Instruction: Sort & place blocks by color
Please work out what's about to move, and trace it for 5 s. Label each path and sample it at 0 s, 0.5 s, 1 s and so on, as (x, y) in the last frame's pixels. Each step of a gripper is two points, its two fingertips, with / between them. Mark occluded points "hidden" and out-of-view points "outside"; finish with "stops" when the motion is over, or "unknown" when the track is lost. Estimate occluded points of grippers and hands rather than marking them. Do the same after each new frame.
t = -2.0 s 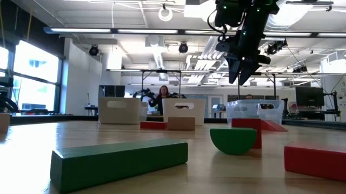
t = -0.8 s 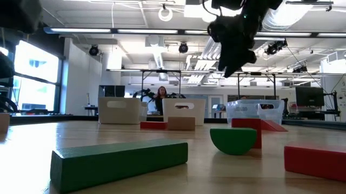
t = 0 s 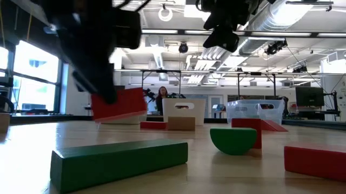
red rectangular block: (119, 105) (178, 76) (204, 52) (208, 46) (207, 52) (206, 58) (202, 61) (193, 64) (185, 79) (186, 95) (191, 100)
robot's left gripper: (122, 109)/(123, 105) (182, 81)/(185, 74) (201, 60)/(203, 53) (205, 43)/(207, 37) (201, 52)/(204, 40) (189, 72)/(192, 61) (162, 70)/(164, 69) (143, 56)/(147, 57) (127, 64)/(132, 66) (123, 71)/(129, 69) (122, 72)/(128, 68)
robot's right gripper: (206, 30)/(205, 46) (210, 25)/(204, 45) (211, 25)/(204, 44) (209, 31)/(204, 48) (206, 38)/(205, 46) (205, 56)/(207, 61) (199, 63)/(202, 65) (189, 54)/(193, 56) (181, 80)/(185, 81) (186, 96)/(191, 97) (185, 96)/(194, 99)

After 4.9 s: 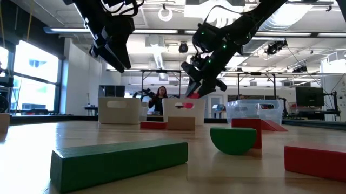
natural wood block: (181, 123) (181, 123) (181, 123) (181, 123) (181, 123) (181, 123) (181, 123) (179, 104) (176, 64) (176, 38) (169, 23)
robot's left gripper: (123, 71)/(129, 68) (110, 77)/(116, 74) (112, 76)/(118, 74) (113, 76)/(120, 73) (116, 75)/(123, 72) (116, 75)/(123, 72) (117, 75)/(123, 72) (122, 72)/(125, 68) (146, 55)/(148, 45) (161, 35)/(161, 23) (162, 30)/(162, 15)
robot's right gripper: (187, 96)/(194, 99) (182, 83)/(191, 88) (174, 69)/(180, 76) (186, 79)/(188, 82) (187, 100)/(187, 100) (185, 121)/(185, 119) (184, 126)/(185, 125) (180, 106)/(182, 107) (178, 63)/(180, 65) (177, 38)/(179, 43) (169, 22)/(170, 28)

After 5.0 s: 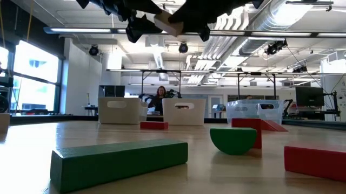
natural wood block: (169, 23) (165, 17) (165, 22) (143, 60) (132, 82) hidden hidden hidden hidden hidden hidden
robot's left gripper: (162, 30)/(162, 15) (165, 22)/(165, 10) (164, 24)/(164, 18) (142, 60)/(144, 58) (129, 78)/(131, 78) (124, 95)/(127, 95) (125, 95)/(131, 95) (127, 74)/(133, 71) (128, 43)/(133, 32) (128, 38)/(134, 24) (127, 36)/(132, 22)
robot's right gripper: (169, 22)/(170, 28) (166, 15)/(167, 21) (169, 21)/(172, 34) (188, 52)/(195, 63) (196, 53)/(204, 65) (199, 44)/(209, 60) (216, 40)/(223, 58) (239, 41)/(240, 58) (248, 65)/(242, 79) (259, 71)/(245, 80) (253, 111)/(238, 111)

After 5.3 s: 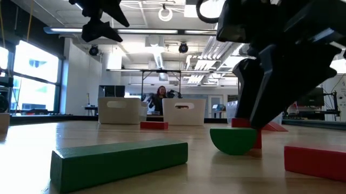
red cube block: (247, 133) (238, 132) (221, 115) (198, 87) (191, 79) (191, 84) (192, 89) (191, 92) (190, 93) hidden hidden
robot's left gripper: (122, 40)/(128, 28) (121, 42)/(126, 30) (112, 49)/(118, 38) (112, 50)/(118, 41) (113, 50)/(119, 43) stops
robot's right gripper: (251, 128)/(237, 125) (240, 132)/(235, 130) (222, 112)/(220, 112) (194, 82)/(196, 84) (189, 76)/(192, 77) (192, 79)/(195, 80) (190, 90)/(193, 91) (190, 91)/(193, 92) (188, 92)/(193, 94) (187, 92)/(193, 95) (188, 81)/(196, 86)

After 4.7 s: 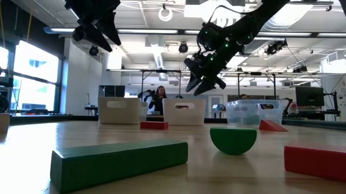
natural wood block: (2, 123) (2, 123) (2, 123) (2, 123) (2, 123) (2, 123) (1, 123) (33, 107) (89, 80) (125, 70) (121, 73)
robot's left gripper: (112, 50)/(119, 45) (107, 53)/(114, 48) (79, 61)/(88, 55) (40, 75)/(52, 68) outside/(12, 87) outside outside (19, 120)/(21, 120) (92, 88)/(94, 87) (125, 75)/(127, 74) (120, 75)/(121, 75)
robot's right gripper: (187, 92)/(194, 95) (193, 72)/(201, 77) (202, 73)/(211, 79) (202, 73)/(211, 78) (205, 74)/(213, 80) (206, 75)/(214, 80) (206, 74)/(213, 80) (205, 73)/(212, 79) (202, 70)/(210, 76) (201, 66)/(209, 73) (229, 80)/(241, 83)

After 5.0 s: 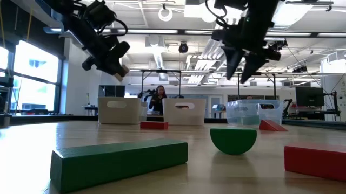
green half-round block: (234, 141) (234, 141) (234, 141) (234, 141) (234, 141) (234, 141) (234, 141) (234, 141) (226, 136) (215, 130) (205, 123)
robot's left gripper: (120, 75)/(121, 75) (122, 93)/(124, 92) (124, 97)/(130, 95) (119, 84)/(126, 83) (117, 65)/(123, 59) (107, 56)/(114, 46) (99, 47)/(108, 35) (97, 44)/(105, 31) (97, 44)/(105, 31) (97, 44)/(106, 32) (96, 51)/(105, 42)
robot's right gripper: (229, 80)/(241, 83) (245, 83)/(256, 86) (236, 77)/(245, 82) (226, 52)/(230, 65) (238, 23)/(237, 45) outside/(232, 18) (241, 24)/(227, 50) (236, 101)/(222, 109) (235, 141)/(223, 137) (224, 138)/(221, 138) (205, 123)/(207, 124)

